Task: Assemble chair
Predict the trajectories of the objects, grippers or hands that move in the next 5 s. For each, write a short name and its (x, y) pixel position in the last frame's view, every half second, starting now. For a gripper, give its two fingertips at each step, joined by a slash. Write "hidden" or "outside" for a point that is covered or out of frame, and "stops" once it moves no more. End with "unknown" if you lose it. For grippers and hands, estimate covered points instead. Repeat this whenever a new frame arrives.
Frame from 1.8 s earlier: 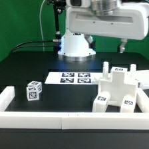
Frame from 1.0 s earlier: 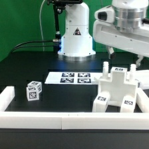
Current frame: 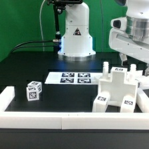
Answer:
white chair backrest: (128, 80) (128, 80) (130, 80) (131, 80) (125, 76) (118, 72) (110, 71) (103, 71) (97, 71) (87, 70) (86, 70)
white chair seat with legs: (116, 90) (116, 90) (116, 90) (116, 90) (116, 90) (116, 90) (116, 90) (115, 90) (114, 90) (107, 90) (105, 90)
gripper: (127, 66)/(144, 74) (135, 76)/outside (137, 80)/outside (142, 81)/outside (134, 74)/(140, 78) (131, 72)/(137, 75) (120, 66)/(124, 70) (108, 67)/(112, 70) (99, 68)/(102, 71) (90, 68)/(92, 72) (89, 69)/(91, 72)

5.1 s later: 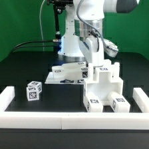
white chair backrest: (86, 70) (91, 73) (96, 75) (101, 77) (105, 77) (107, 77) (107, 77) (107, 77) (107, 77) (102, 78) (102, 78)
gripper: (89, 69)/(91, 73) (88, 71)/(90, 74) (100, 76)/(97, 78) (103, 77)/(98, 79) (106, 78)/(99, 80) (108, 77)/(96, 81) (108, 77)/(96, 82) (108, 77)/(96, 82) (108, 77)/(96, 81) (100, 75)/(90, 78) (95, 76)/(88, 79)

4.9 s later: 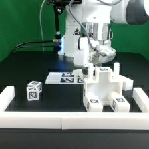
gripper: (96, 75)/(88, 79) (95, 69)/(90, 72) (93, 66)/(100, 67) (94, 63)/(112, 63) (93, 60)/(114, 59) (98, 63)/(118, 61) (96, 67)/(115, 65) (93, 71)/(112, 69) (91, 74)/(108, 71) (91, 77)/(107, 75) (85, 82)/(102, 80)

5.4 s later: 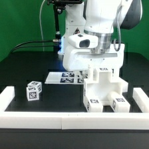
white chair backrest: (99, 79) (98, 79) (107, 55) (111, 41) (108, 38) (106, 42) (104, 49) (103, 56) (104, 60) (104, 64) (105, 67)
gripper: (85, 82)/(98, 81) (88, 81)/(96, 81) (96, 53)/(105, 51) (97, 48)/(106, 47) (93, 36)/(104, 35) (83, 46)/(94, 45) (84, 54)/(96, 54) (83, 57)/(94, 57) (85, 57)/(96, 57) (86, 62)/(97, 62) (86, 68)/(96, 68)

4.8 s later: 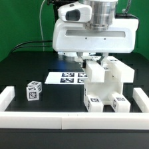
white chair backrest: (105, 66) (106, 68) (111, 73) stops
white chair seat with legs: (106, 89) (107, 91) (114, 92) stops
gripper: (85, 67)/(96, 67) (86, 68)/(97, 69) (81, 68)/(105, 69) (82, 66)/(108, 66) (78, 62)/(103, 63) (67, 56)/(93, 56) (54, 56)/(80, 54) (51, 55)/(76, 54) (32, 57)/(56, 56) (23, 67)/(45, 68) (18, 71)/(39, 73)

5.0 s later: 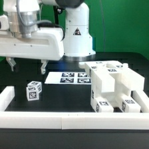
white tagged cube nut: (35, 88) (35, 88) (35, 88) (31, 87) (31, 86) (34, 79) (29, 80) stops
gripper: (18, 71)/(39, 73) (19, 79)/(38, 82) (21, 82)/(40, 86) (24, 84)/(35, 87) (26, 84)/(34, 86) (30, 76)/(38, 78) (24, 77)/(33, 79) (20, 76)/(38, 79) (13, 75)/(32, 78) (19, 74)/(39, 74) (18, 74)/(37, 74)

